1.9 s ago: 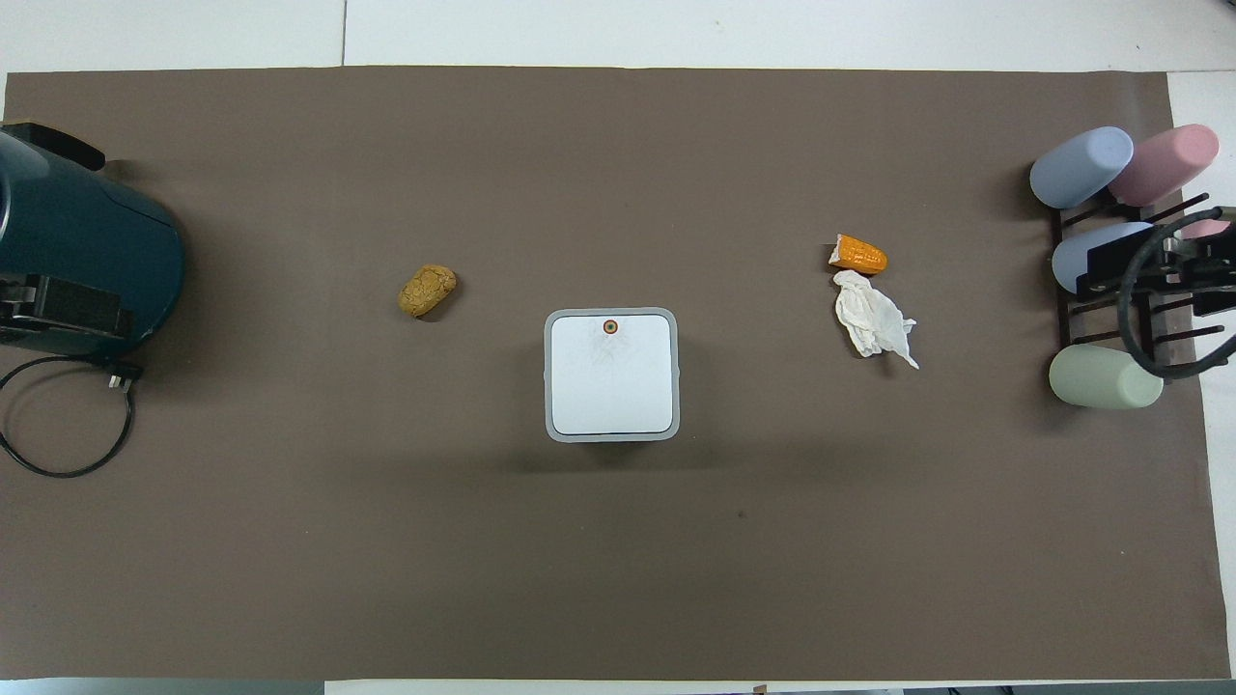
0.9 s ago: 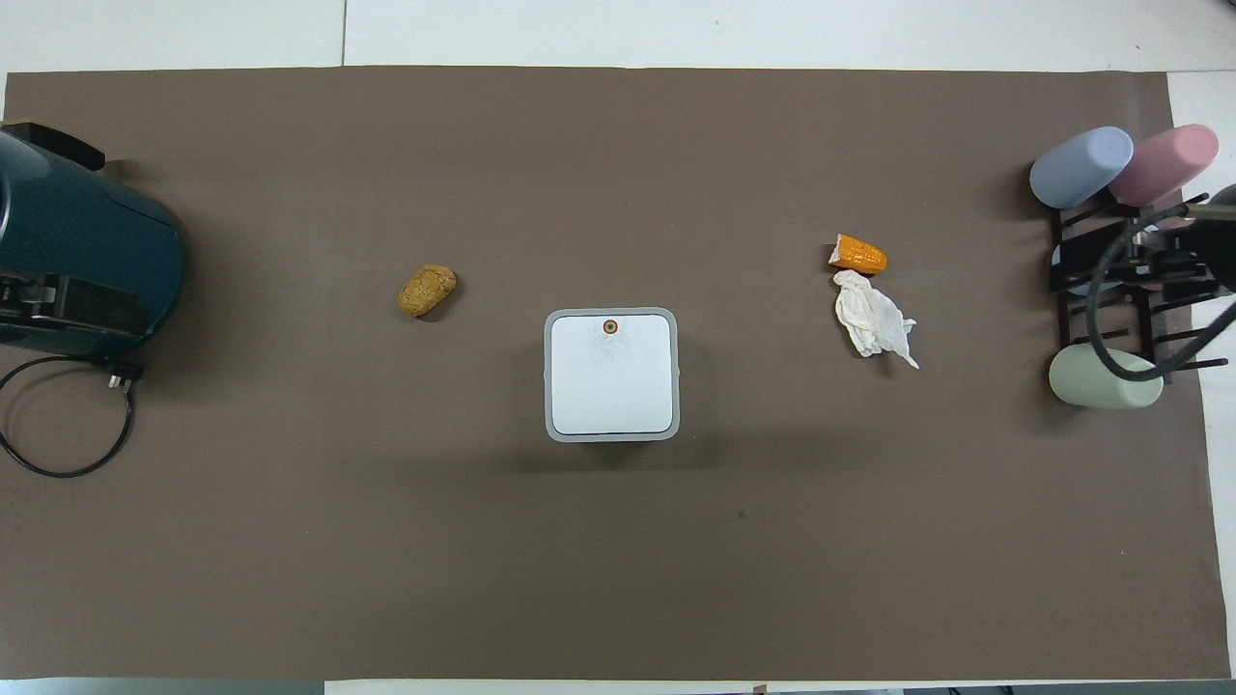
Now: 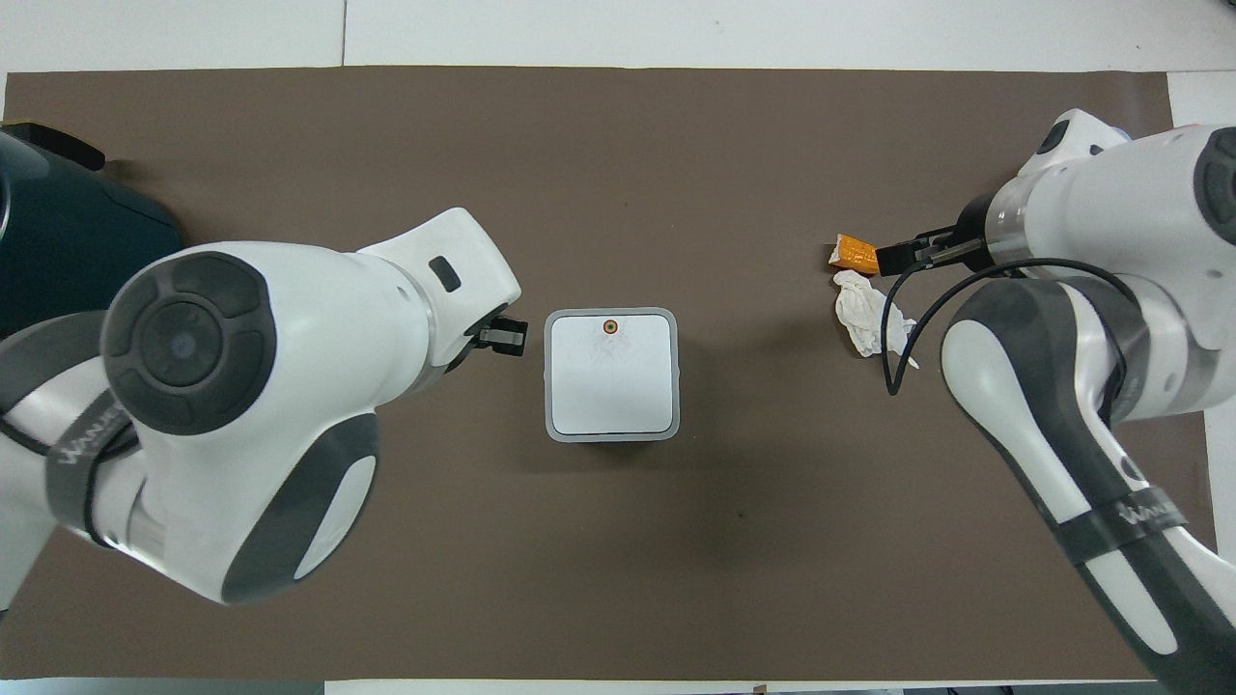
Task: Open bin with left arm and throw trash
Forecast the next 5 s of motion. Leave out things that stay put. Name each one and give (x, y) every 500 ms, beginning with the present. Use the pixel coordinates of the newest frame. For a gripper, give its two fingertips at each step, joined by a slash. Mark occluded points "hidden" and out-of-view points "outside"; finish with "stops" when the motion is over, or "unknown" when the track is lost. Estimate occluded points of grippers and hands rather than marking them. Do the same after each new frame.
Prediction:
white bin lid: (610, 375) (610, 375) (610, 375) (610, 379) (610, 420) stops
crumpled white tissue: (873, 319) (873, 319) (873, 319) (874, 314) (867, 269) (710, 287) (649, 324) (618, 358) (622, 373) stops
robot's left gripper: (513, 307)/(512, 307) (594, 307)/(594, 306) (610, 327)/(609, 327) (531, 363)/(530, 362) (382, 336)/(355, 334) (251, 296)/(153, 294) (147, 278)/(40, 278) (152, 261)/(46, 259) (335, 246)/(250, 230) (418, 257)/(350, 234) (457, 297)/(401, 271)
robot's right gripper: (940, 248)/(868, 269) (907, 296)/(843, 318) (890, 311)/(850, 326) (876, 319)/(873, 319) (858, 274)/(856, 274) (662, 298)/(659, 298) (607, 342)/(605, 342) (617, 364)/(593, 358) (643, 342)/(591, 331) (811, 219)/(749, 236) (881, 182)/(831, 240)

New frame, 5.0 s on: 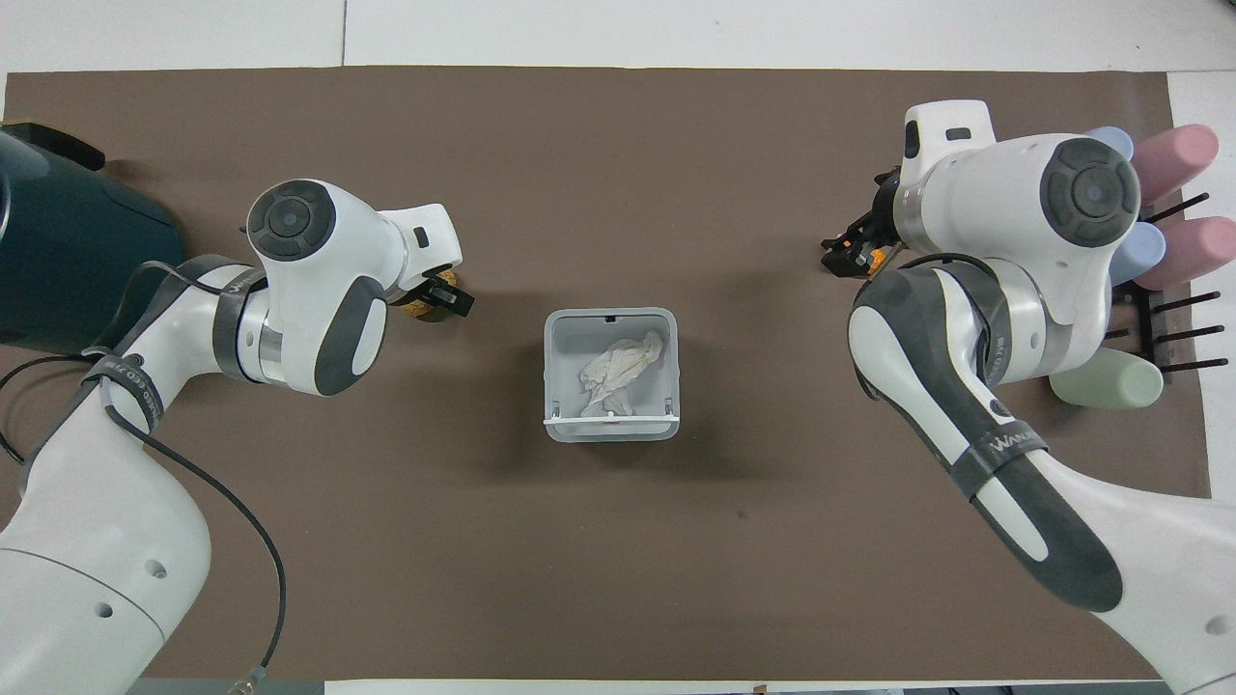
brown food nugget: (431, 293) (411, 289) (498, 322) (586, 363) (599, 376) (579, 382) stops
orange food scrap: (857, 255) (857, 255) (856, 255) (854, 248) (835, 247) (745, 267) (620, 303) (600, 334) (593, 338) stops
robot's left gripper: (457, 297)/(403, 272) (433, 289)/(406, 277) (515, 315)/(482, 309) (616, 357)/(573, 353) (597, 345)/(517, 349) (375, 280)/(289, 287) (199, 274)/(104, 272) (125, 284)/(19, 278) (107, 299)/outside (105, 306)/outside (107, 313)/outside
robot's right gripper: (878, 185)/(830, 244) (879, 221)/(852, 282) (870, 233)/(848, 287) (853, 245)/(841, 266) (876, 252)/(854, 264) (733, 274)/(704, 273) (624, 314)/(596, 308) (617, 349)/(583, 339) (647, 350)/(573, 328) (905, 278)/(818, 262) (1174, 335)/(1069, 314)

